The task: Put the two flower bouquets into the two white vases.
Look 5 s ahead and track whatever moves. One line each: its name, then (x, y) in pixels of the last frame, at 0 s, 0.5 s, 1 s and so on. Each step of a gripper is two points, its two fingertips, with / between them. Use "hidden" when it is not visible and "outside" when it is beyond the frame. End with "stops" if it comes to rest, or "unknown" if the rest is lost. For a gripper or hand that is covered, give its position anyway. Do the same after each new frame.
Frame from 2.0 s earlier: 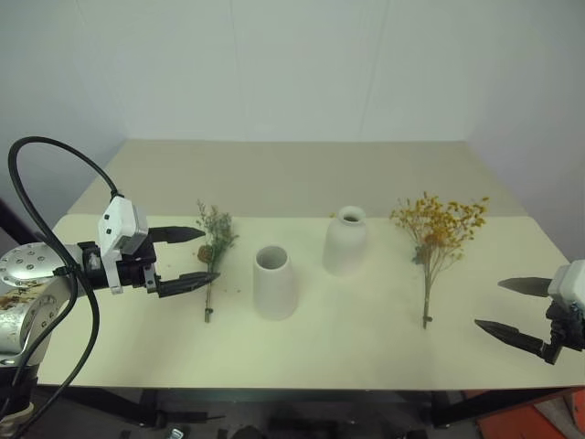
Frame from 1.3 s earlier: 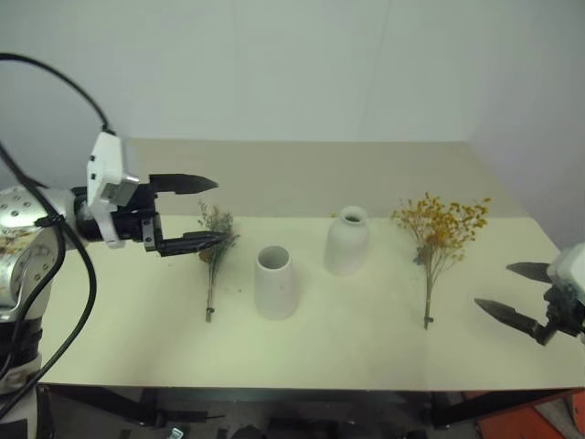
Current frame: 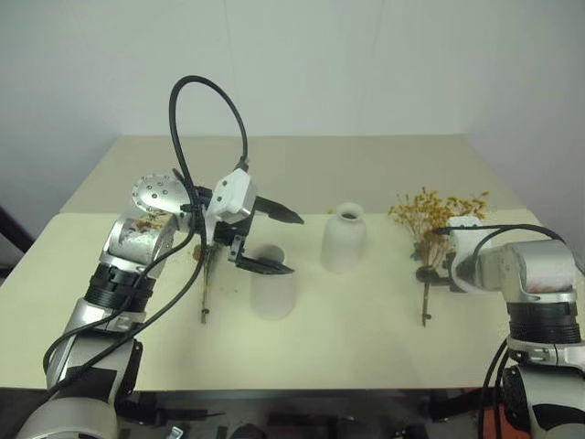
yellow flower bouquet: (437, 245) (430, 241) (439, 218) (422, 152) (406, 86) (404, 71) (382, 112) (371, 137) (345, 165) stops
left gripper: (304, 222)/(295, 271) (299, 222)/(292, 271) (297, 221)/(292, 270) (274, 221)/(273, 267) (251, 221)/(255, 265) (245, 219)/(250, 263) (245, 219)/(250, 262) (248, 218)/(253, 260) (247, 215)/(255, 257) (218, 226)/(237, 253) (189, 236)/(218, 249)
right gripper: (442, 271)/(418, 273) (430, 268)/(421, 270) (441, 245)/(432, 247) (401, 193)/(393, 194) (361, 141)/(354, 141) (356, 129)/(349, 128) (350, 173)/(344, 172) (352, 176)/(329, 184) (372, 193)/(335, 213) (354, 205)/(324, 232) (337, 218)/(313, 250)

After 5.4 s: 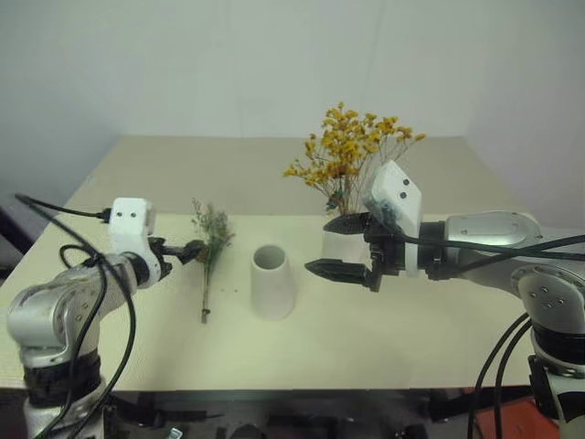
green mixed flower bouquet: (211, 254) (211, 254) (212, 254) (206, 245) (194, 87) (244, 84) (259, 102) (267, 131) (268, 158) (277, 205) (284, 241)
left gripper: (166, 245)/(204, 246) (187, 265)/(217, 267) (197, 272)/(213, 274) (195, 263)/(202, 265) (200, 137)/(206, 140) (250, 134)/(255, 137) (269, 164)/(274, 166) (276, 196)/(281, 199) (273, 200)/(280, 217) (262, 215)/(263, 246) (240, 227)/(240, 265)
right gripper: (323, 228)/(304, 265) (337, 227)/(315, 263) (345, 227)/(322, 262) (346, 229)/(324, 263) (349, 228)/(325, 262) (357, 232)/(331, 265) (357, 234)/(330, 268) (360, 233)/(331, 269) (362, 237)/(333, 271) (362, 238)/(334, 272) (367, 240)/(340, 275)

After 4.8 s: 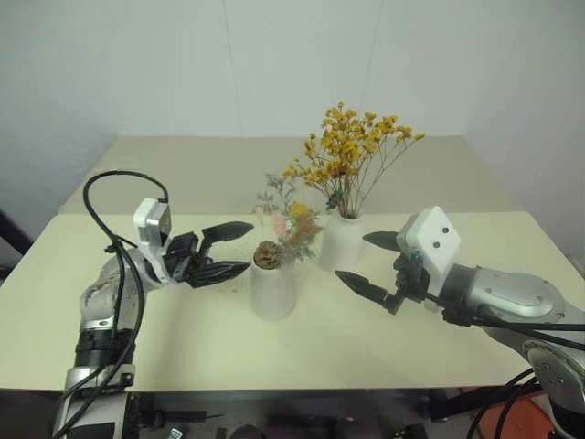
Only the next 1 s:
left gripper: (254, 226)/(250, 264) (224, 231)/(225, 271) (196, 239)/(201, 282)
right gripper: (362, 238)/(335, 272) (385, 243)/(361, 282) (416, 249)/(395, 294)

